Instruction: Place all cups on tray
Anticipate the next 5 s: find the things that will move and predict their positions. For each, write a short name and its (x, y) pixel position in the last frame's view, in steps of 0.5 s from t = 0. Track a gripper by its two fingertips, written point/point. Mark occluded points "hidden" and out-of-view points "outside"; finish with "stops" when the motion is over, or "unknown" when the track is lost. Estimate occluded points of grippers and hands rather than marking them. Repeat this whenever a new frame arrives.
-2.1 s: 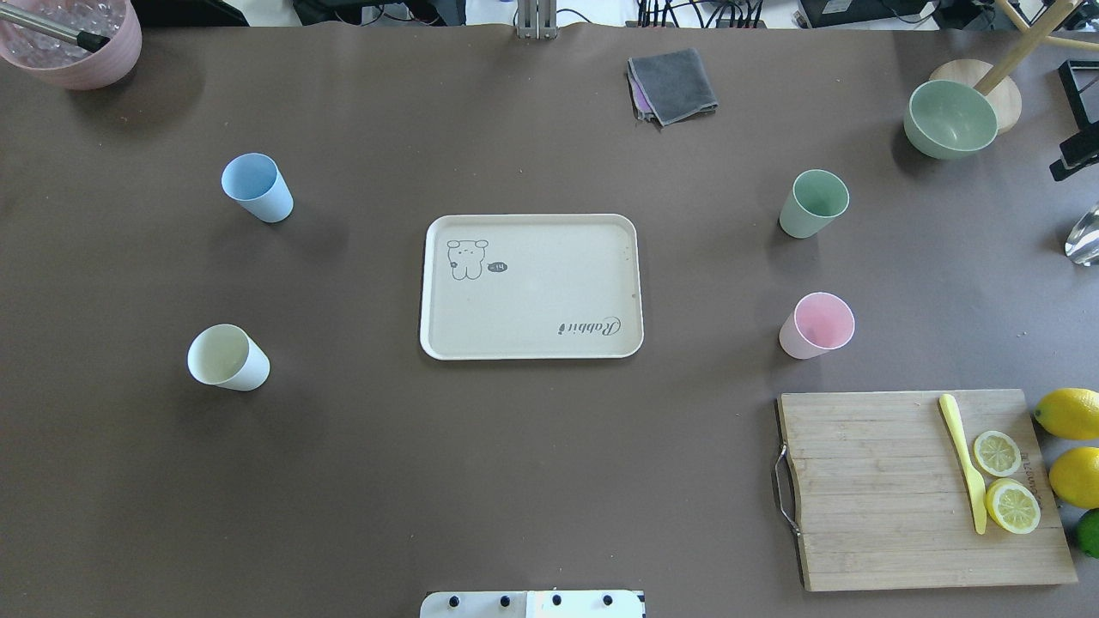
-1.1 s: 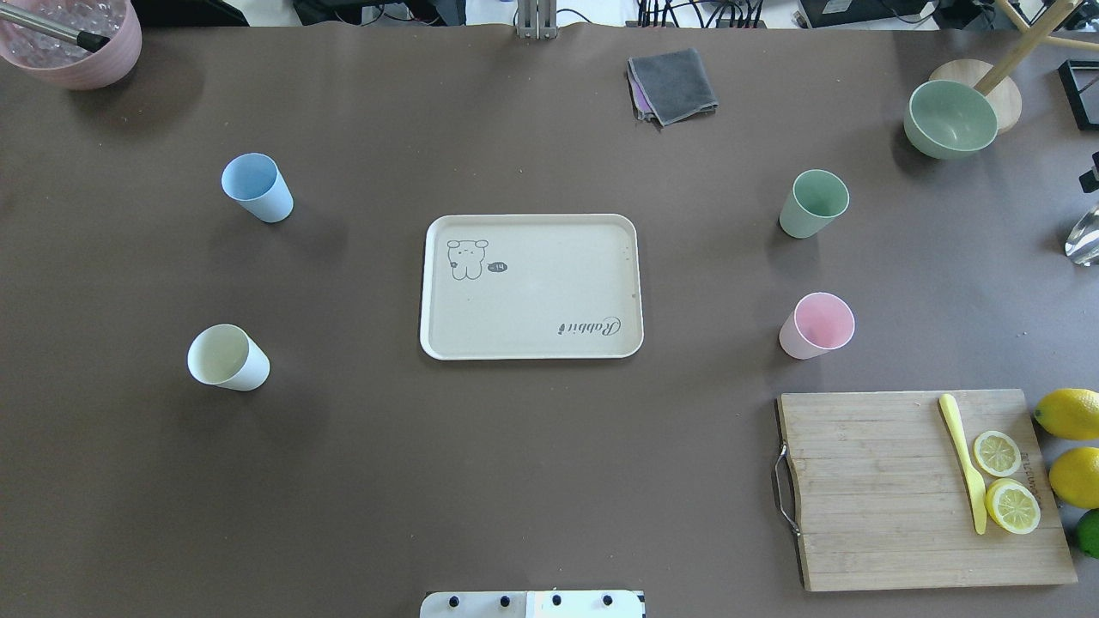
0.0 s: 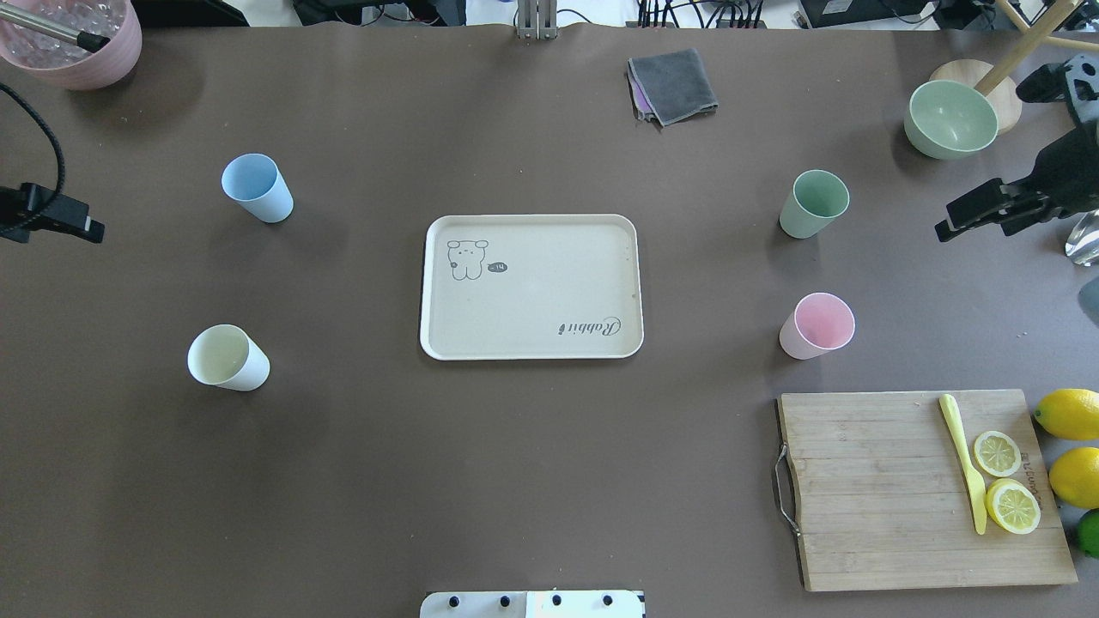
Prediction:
pink cup: (817, 324) (819, 325) (820, 326) (783, 314) (730, 297) (677, 280) (654, 290) (635, 303) (626, 309) stops
cream cup: (228, 357) (228, 357) (228, 357) (228, 357) (228, 357) (228, 357) (277, 333) (333, 304) (380, 290) (420, 287) (448, 285)
robot's left gripper: (26, 233)/(95, 234) (105, 276)/(172, 276) (126, 284)/(193, 282) (141, 294)/(208, 292) (145, 321)/(212, 321) (166, 346)/(223, 347) (199, 354)/(215, 354) (267, 324)/(269, 324) (383, 276)/(385, 276) (422, 281)/(424, 281) (416, 286)/(441, 283)
robot's right gripper: (942, 231)/(1004, 224) (861, 298)/(920, 287) (843, 322)/(888, 313) (831, 317)/(848, 313) (805, 304)/(806, 304) (706, 273)/(708, 273) (654, 290)/(656, 290) (643, 299)/(646, 299) (662, 236)/(710, 239) (762, 172)/(824, 174) (814, 167)/(874, 167)

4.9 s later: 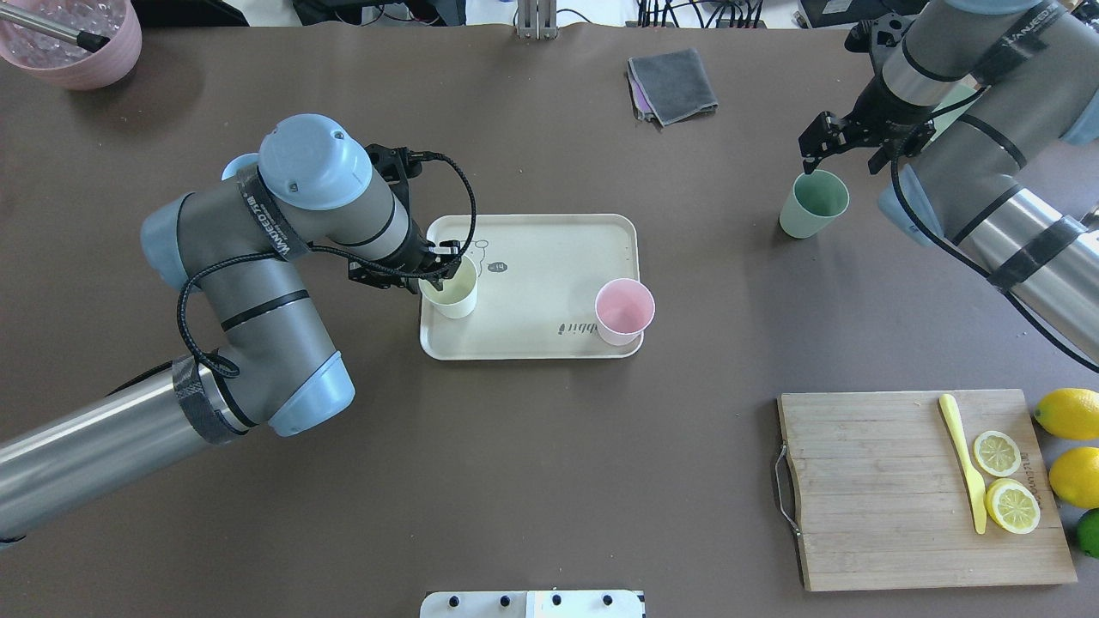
green cup: (814, 203) (814, 203) (806, 204) (748, 194) (628, 224) (585, 261) stops
blue cup: (258, 187) (258, 187) (258, 187) (258, 187) (258, 187) (258, 187) (258, 187) (304, 162) (415, 204) (461, 223) (467, 225)
robot's left gripper: (423, 285)/(432, 284) (401, 286)/(457, 278) (370, 248)/(433, 240) (224, 154)/(288, 162) (178, 142)/(241, 150) (203, 170)/(258, 178) (222, 188)/(253, 193) (275, 161)/(277, 161) (408, 211)/(410, 210) (445, 220)/(447, 220) (411, 197)/(455, 194)
robot's right gripper: (807, 166)/(867, 166) (824, 187)/(878, 186) (830, 206)/(839, 205) (772, 191)/(774, 191) (637, 231)/(639, 232) (608, 264)/(610, 265) (584, 253)/(624, 258) (611, 205)/(673, 216) (699, 189)/(759, 195) (750, 184)/(809, 187) (760, 175)/(819, 179)

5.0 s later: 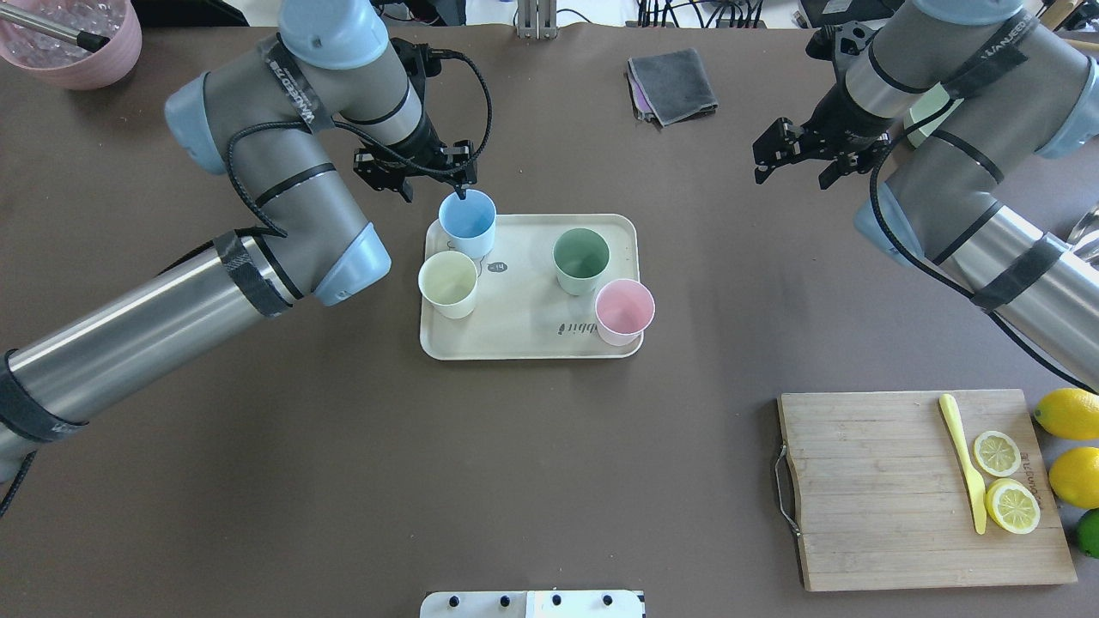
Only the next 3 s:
robot's left gripper: (411, 197)/(455, 194) (242, 141)/(310, 146) (3, 118)/(75, 141) outside outside outside outside
robot's right gripper: (760, 175)/(819, 179) (846, 139)/(906, 137) (998, 127)/(1060, 113) (1053, 147)/outside (1055, 157)/outside (1060, 171)/outside (1076, 195)/outside

